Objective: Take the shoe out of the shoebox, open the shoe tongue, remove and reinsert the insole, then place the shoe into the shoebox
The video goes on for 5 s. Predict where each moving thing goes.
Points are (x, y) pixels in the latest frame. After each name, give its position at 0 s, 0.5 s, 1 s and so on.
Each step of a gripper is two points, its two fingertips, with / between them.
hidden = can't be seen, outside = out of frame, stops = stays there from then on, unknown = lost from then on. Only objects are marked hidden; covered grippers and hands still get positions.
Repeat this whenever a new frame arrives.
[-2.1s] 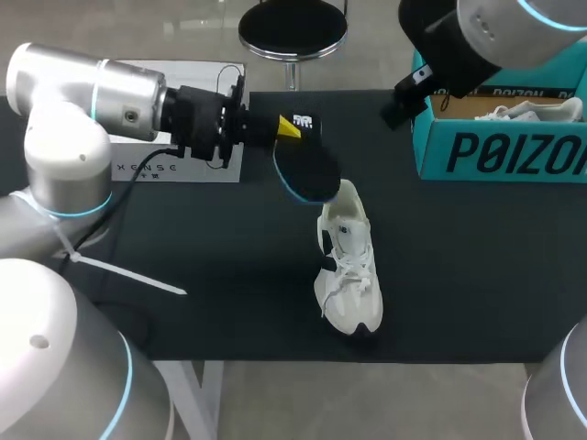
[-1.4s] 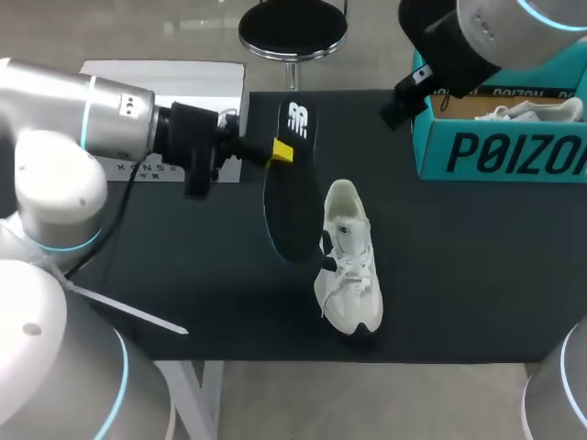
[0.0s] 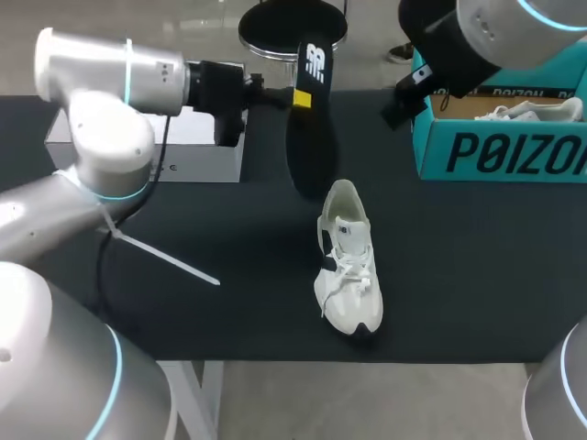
black insole: (312, 119) (333, 128) (339, 134) (338, 119) (334, 121) stops
robot's left gripper: (309, 102)/(308, 103) (330, 112)/(330, 112) (340, 122)/(339, 122) (333, 100)/(332, 101) (330, 103)/(330, 104) (328, 107)/(328, 108) stops
robot's right gripper: (390, 122)/(441, 87) (390, 122)/(441, 87) (390, 122)/(441, 87) (390, 122)/(441, 87) (417, 123)/(466, 95) (434, 129)/(479, 104) (419, 129)/(460, 107) (405, 131)/(437, 117) (399, 141)/(428, 130) (385, 147)/(414, 134) (385, 146)/(414, 133)

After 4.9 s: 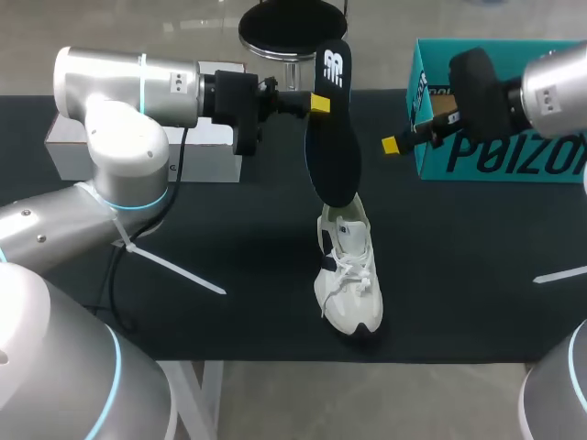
robot's right gripper: (386, 146)/(414, 133) (389, 135)/(417, 127) (407, 122)/(423, 121) (412, 125)/(423, 125) (388, 122)/(396, 122) (361, 116)/(367, 115) (344, 114)/(350, 113) (333, 135)/(338, 131) (326, 143)/(330, 138) (318, 135)/(323, 133) (323, 129)/(328, 128)

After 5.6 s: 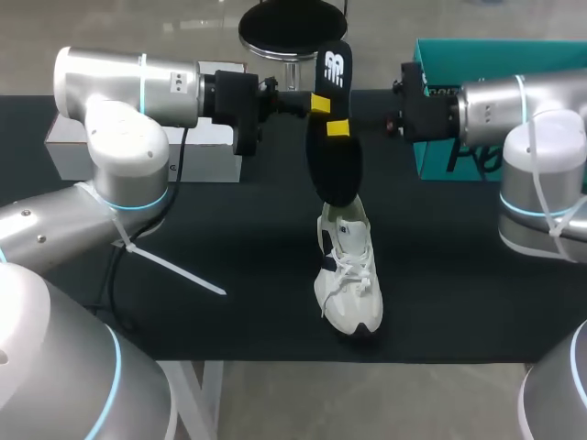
black insole: (334, 125) (333, 125) (333, 125) (333, 124) (333, 122) (341, 120) (349, 128) (351, 131) (352, 132) (352, 134) (351, 147)
robot's left gripper: (329, 108)/(328, 108) (328, 108)/(328, 108) (328, 108)/(328, 108) (328, 108)/(328, 108) (329, 110)/(328, 111) (326, 112)/(308, 124) (306, 110)/(281, 125) (297, 126)/(267, 144) (280, 127)/(247, 152) (263, 134)/(231, 165) (264, 135)/(232, 166)
robot's right gripper: (327, 129)/(328, 129) (333, 129)/(336, 129) (340, 123)/(344, 122) (337, 118)/(339, 117) (338, 118)/(338, 118) (349, 117)/(349, 117) (355, 122)/(356, 123) (356, 125)/(357, 126) (357, 123)/(357, 123) (356, 123)/(356, 124) (354, 139)/(355, 140)

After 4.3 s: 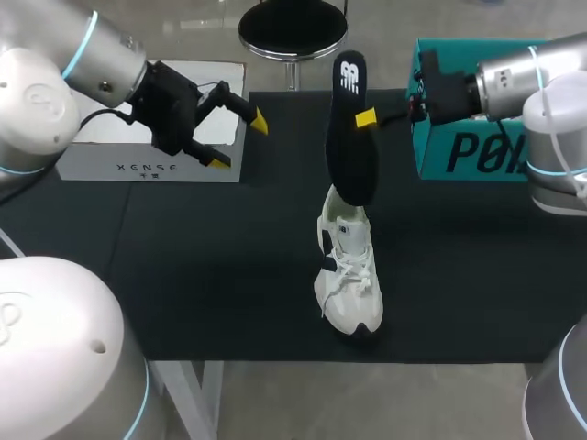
black insole: (352, 129) (352, 140) (349, 156) (346, 172) (344, 190) (348, 200) (345, 196) (345, 199) (345, 203) (345, 219) (346, 230)
robot's right gripper: (357, 122)/(357, 122) (356, 132)/(357, 132) (352, 145)/(353, 145) (353, 167)/(354, 167) (349, 188)/(350, 189) (354, 200)/(355, 201) (350, 183)/(359, 185) (348, 174)/(358, 175) (350, 180)/(351, 180) (350, 197)/(350, 197) (351, 216)/(351, 216)

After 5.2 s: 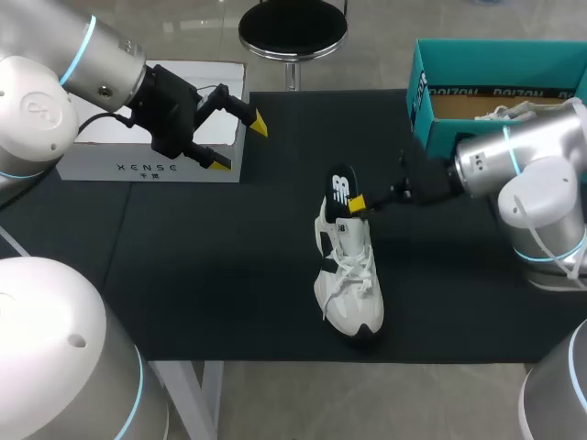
black insole: (347, 232) (347, 232) (346, 240) (346, 253) (347, 256) stops
robot's right gripper: (350, 209)/(354, 209) (350, 192)/(357, 193) (347, 195)/(347, 195) (343, 219)/(344, 219) (342, 218)/(347, 220) (343, 204)/(360, 206) (345, 194)/(364, 194) (359, 175)/(385, 176) (357, 177)/(360, 176) (343, 189)/(343, 188) (335, 202)/(336, 202)

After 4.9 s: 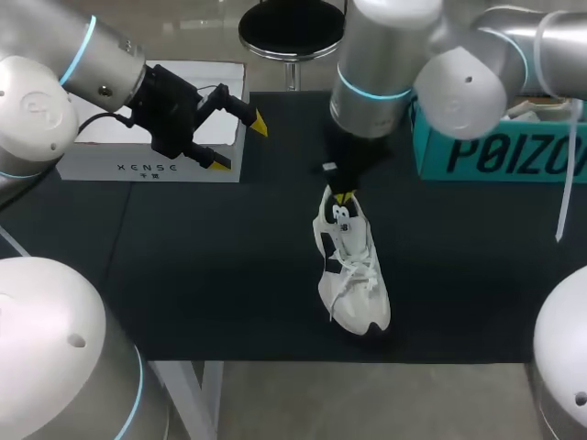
robot's right gripper: (338, 200)/(339, 199) (331, 214)/(331, 214) (337, 219)/(337, 218) (341, 206)/(342, 205) (336, 220)/(336, 220) (344, 204)/(344, 204) (342, 229)/(342, 229) (339, 225)/(339, 225) (347, 230)/(347, 230) (338, 238)/(359, 232) (328, 242)/(368, 229)

